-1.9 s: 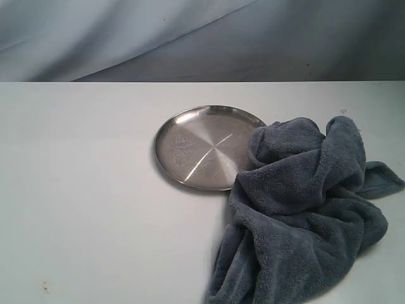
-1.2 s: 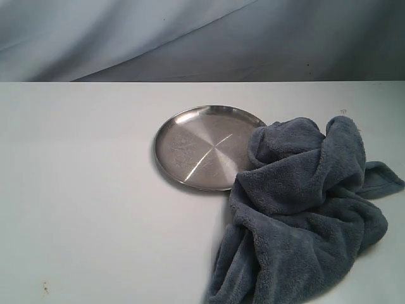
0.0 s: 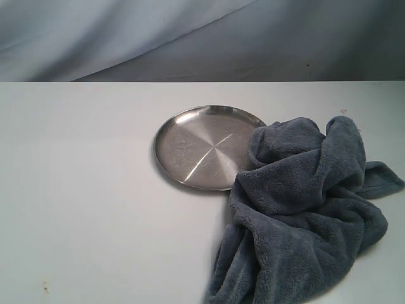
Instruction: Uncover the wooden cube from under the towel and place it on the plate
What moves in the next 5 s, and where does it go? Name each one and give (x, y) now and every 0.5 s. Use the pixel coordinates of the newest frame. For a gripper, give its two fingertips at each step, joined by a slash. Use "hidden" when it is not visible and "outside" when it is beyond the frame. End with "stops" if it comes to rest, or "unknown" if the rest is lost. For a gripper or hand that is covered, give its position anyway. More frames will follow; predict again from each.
robot's right gripper: outside outside outside outside (399, 175)/(399, 175) (338, 201)/(338, 201) (366, 189)/(366, 189) (301, 115)/(301, 115) (218, 183)/(218, 183) (379, 194)/(379, 194) (345, 113)/(345, 113)

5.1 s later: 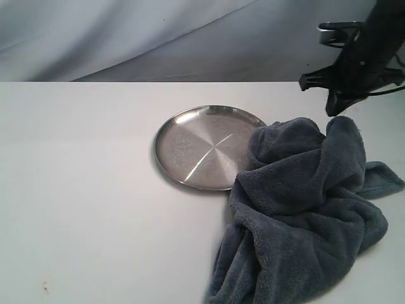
robot's right gripper: (328, 113)/(328, 113) (244, 142)/(244, 142) (225, 209)/(225, 209) (316, 227)/(316, 227) (373, 155)/(373, 155) (330, 119)/(330, 119) (281, 136)/(281, 136) (312, 169)/(312, 169) (305, 139)/(305, 139) (301, 137)/(332, 127) (298, 151)/(331, 139)

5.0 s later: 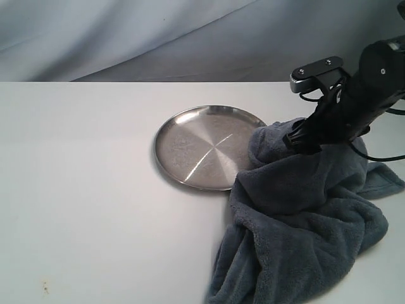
grey-blue towel: (302, 212) (303, 213) (307, 208) (291, 212) (266, 232) (266, 237) (266, 234) stops
robot's right gripper: (298, 151)/(331, 139) (313, 148)/(317, 147) (322, 113)/(323, 113) (258, 131)/(259, 131) (220, 187)/(221, 186) (229, 204)/(230, 204) (219, 184)/(241, 169) (310, 142)/(333, 128) (299, 136)/(343, 112) (305, 135)/(344, 118) (296, 129)/(329, 114)

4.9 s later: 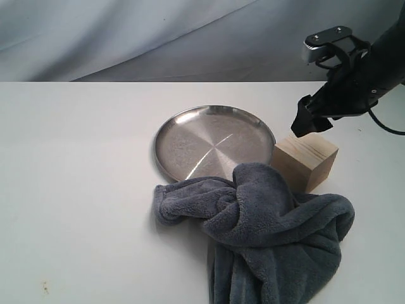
wooden cube: (305, 162) (305, 162) (305, 162) (303, 162) (300, 162) (298, 159) (296, 154) (293, 150) (270, 134) (233, 110) (222, 125)
robot's right gripper: (297, 132)/(329, 116) (290, 137)/(332, 115) (291, 148)/(329, 123) (289, 163)/(324, 139) (283, 171)/(317, 151) (282, 178)/(312, 152) (284, 176)/(311, 153) (283, 162)/(312, 139) (259, 131)/(290, 110) (218, 115)/(250, 95) (205, 128)/(234, 110)

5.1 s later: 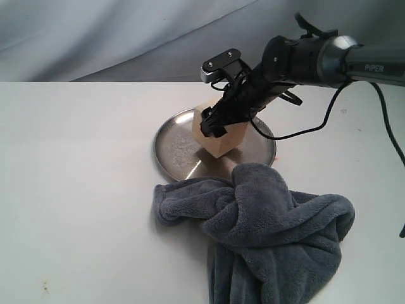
robot's right gripper: (205, 131)/(233, 114) (208, 137)/(238, 120) (208, 134)/(237, 117) (208, 134)/(237, 117) (202, 131)/(238, 112) (191, 91)/(232, 69) (227, 65)/(246, 50) (220, 51)/(220, 51) (212, 28)/(212, 28) outside outside

